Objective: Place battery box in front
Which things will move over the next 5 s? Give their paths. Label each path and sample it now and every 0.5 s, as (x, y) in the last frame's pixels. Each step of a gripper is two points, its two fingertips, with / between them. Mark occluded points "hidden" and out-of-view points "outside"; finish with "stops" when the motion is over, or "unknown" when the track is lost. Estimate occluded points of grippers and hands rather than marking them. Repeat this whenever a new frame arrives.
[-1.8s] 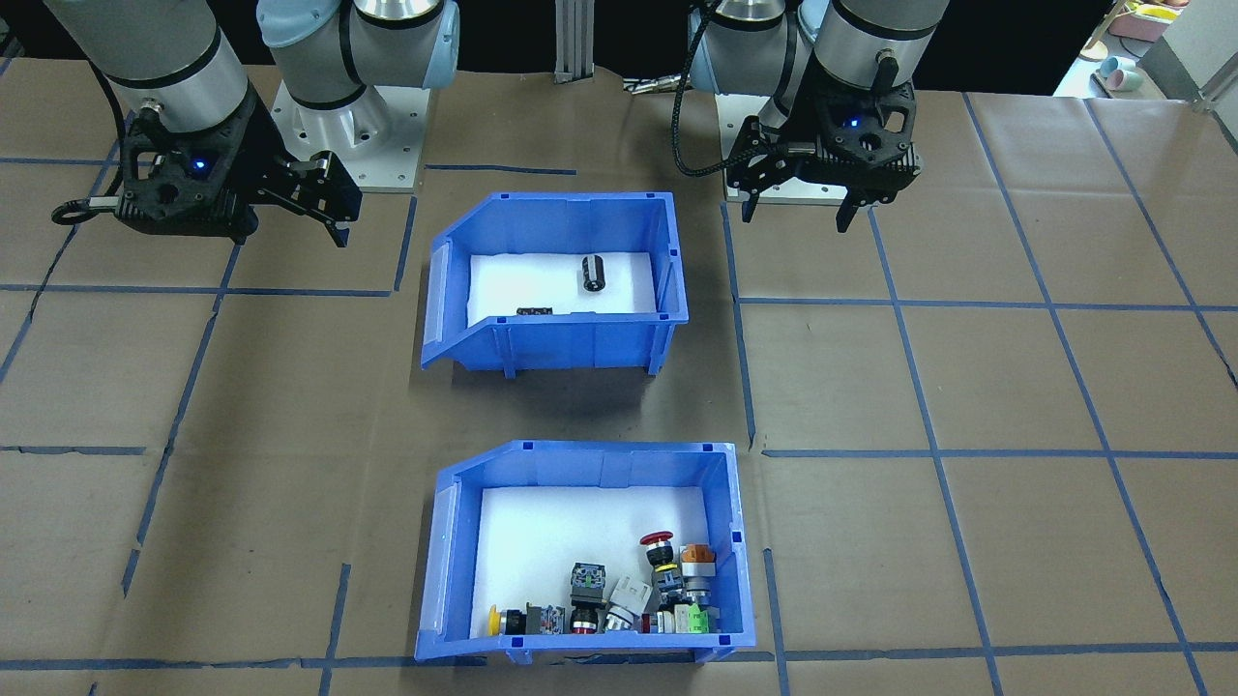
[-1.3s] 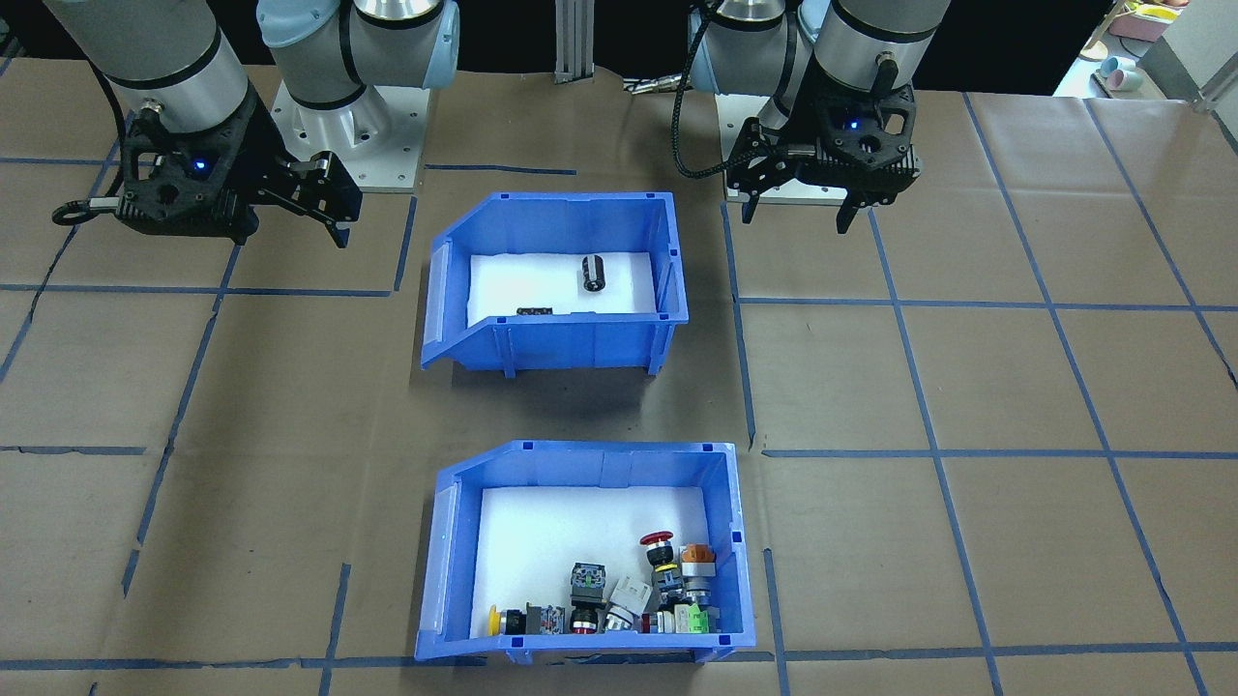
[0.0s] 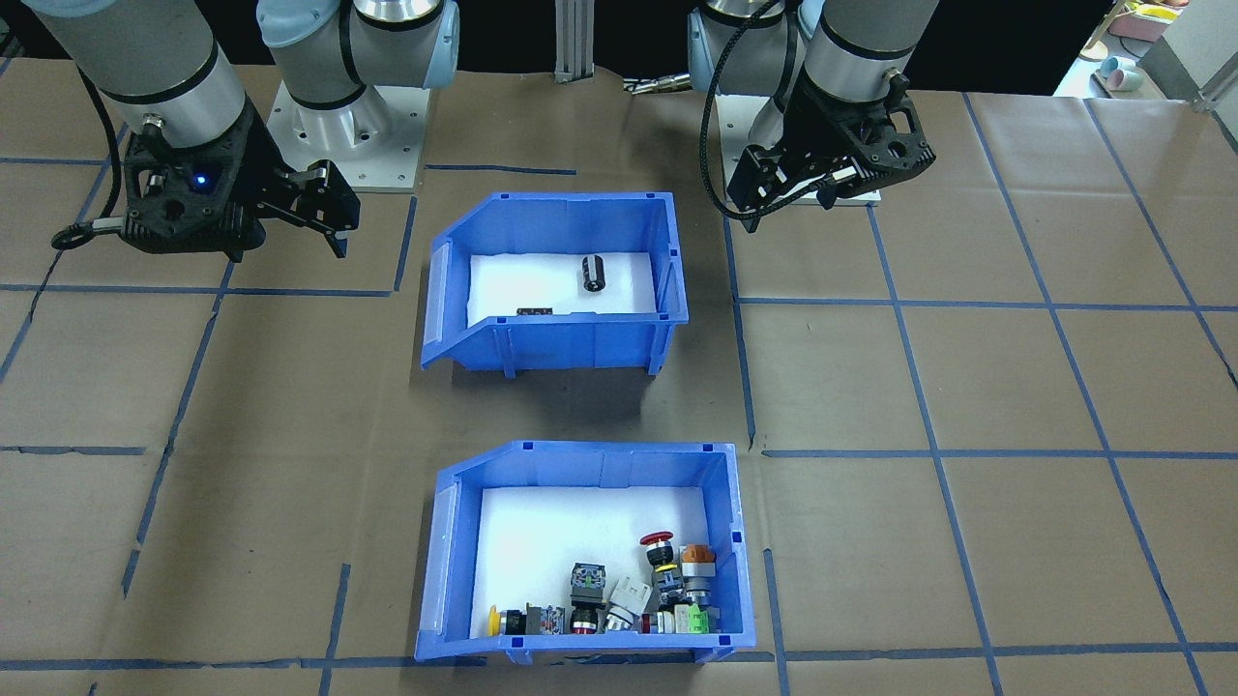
blue bin with black batteries: (557, 282) (557, 282) (557, 282) (557, 282) (557, 282) (561, 281) (566, 279) (570, 276) (576, 267) (581, 259) (628, 298)
blue bin with push buttons: (586, 551) (586, 551) (586, 551) (586, 551) (586, 551) (586, 551) (586, 551) (574, 552) (536, 557) (497, 562) (376, 551)
robot's left gripper: (821, 204)/(751, 226) (760, 154)/(721, 199) (671, 140)/(664, 194) (614, 167)/(620, 215) (595, 184)/(599, 226) (571, 228)/(571, 229) (564, 223)/(564, 223) (577, 224)/(577, 224) (589, 205)/(589, 205) (591, 203)/(591, 203) (624, 215)/(624, 215)
robot's right gripper: (338, 251)/(242, 255) (342, 284)/(244, 309) (403, 366)/(318, 425) (504, 392)/(463, 477) (602, 398)/(593, 481) (624, 404)/(620, 483) (622, 427)/(618, 495) (621, 466)/(620, 479) (619, 467)/(619, 473) (569, 472)/(568, 479) (389, 492)/(387, 500)

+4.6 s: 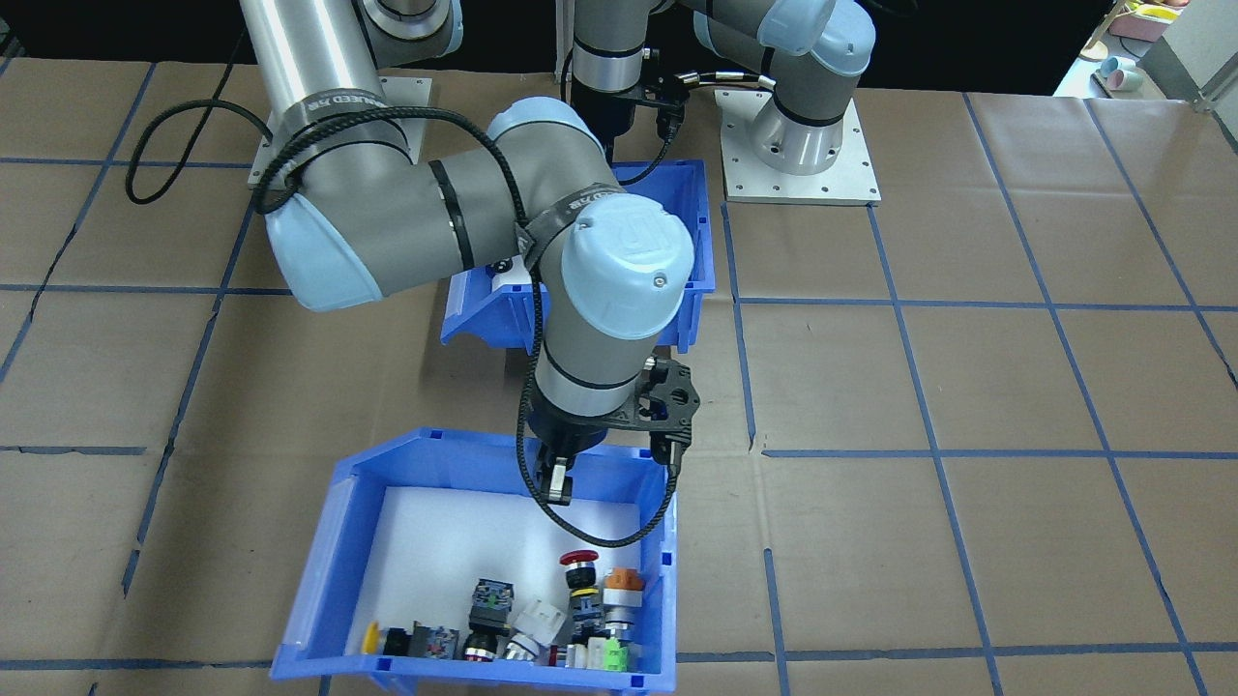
blue bin with black batteries: (582, 257) (639, 308) (696, 359) (690, 427) (618, 514) (583, 563) (568, 585) stops
blue bin with push buttons: (489, 563) (347, 548) (206, 533) (134, 504) (135, 459) (138, 448) (149, 433) (171, 403) (194, 372) (248, 349) (306, 327)
robot's left gripper: (593, 202)/(593, 202) (636, 223)/(636, 223) (708, 278)/(708, 278) (706, 363)/(706, 363) (638, 435)/(638, 435) (581, 492)/(581, 492) (576, 501)/(576, 501) (574, 486)/(575, 513) (573, 471)/(576, 513) (589, 425)/(589, 480) (695, 327)/(658, 396)
robot's right gripper: (542, 474)/(542, 481) (346, 494)/(345, 501) (200, 454)/(198, 462) (167, 397)/(165, 404) (172, 361)/(169, 368) (173, 357)/(171, 364) (177, 354)/(175, 361) (200, 326)/(198, 333) (230, 293)/(228, 299) (289, 263)/(288, 269) (354, 256)/(352, 261)

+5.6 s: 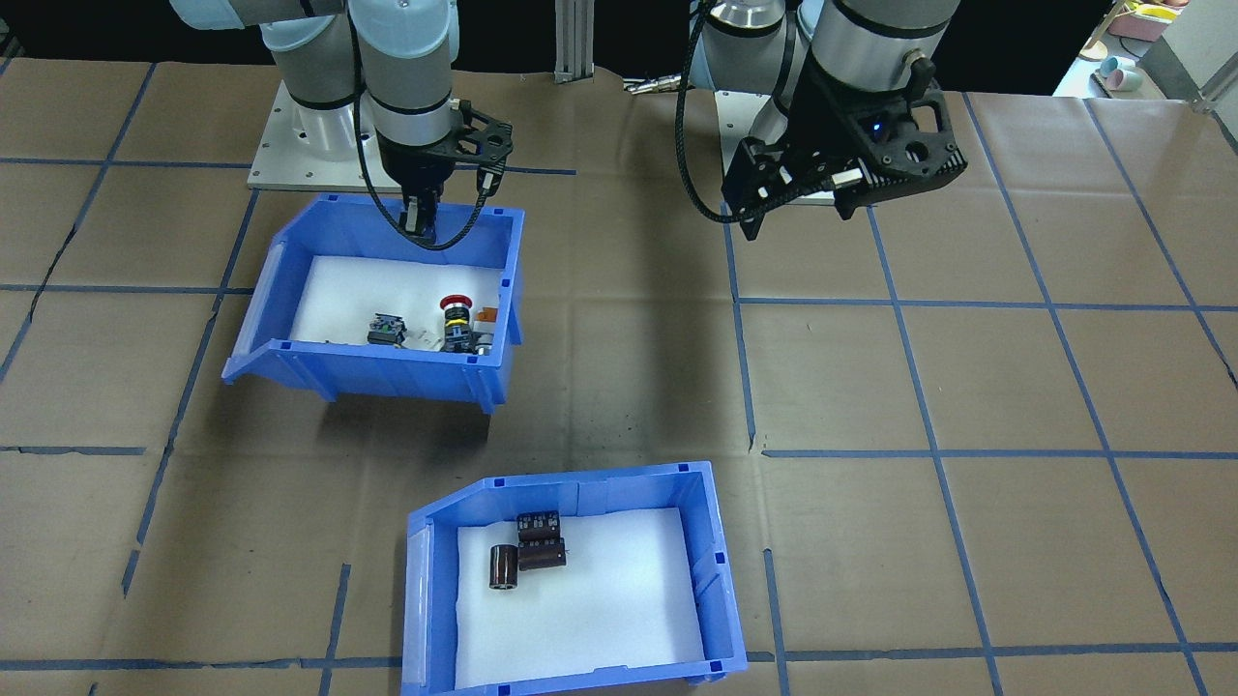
blue bin with push buttons: (383, 302) (452, 283) (484, 294) (497, 303) stops
robot's left gripper: (841, 215)/(754, 235) (900, 180)/(809, 172) (895, 168)/(806, 158) (863, 175)/(775, 159) (844, 179)/(757, 164) stops
robot's right gripper: (428, 235)/(427, 240) (490, 215)/(489, 220) (527, 236)/(527, 241) (532, 213)/(529, 264) (532, 209)/(529, 259) (500, 200)/(485, 248) (415, 215)/(371, 268) (350, 241)/(269, 277) (346, 242)/(251, 252) (334, 247)/(238, 243) (333, 250)/(237, 242)

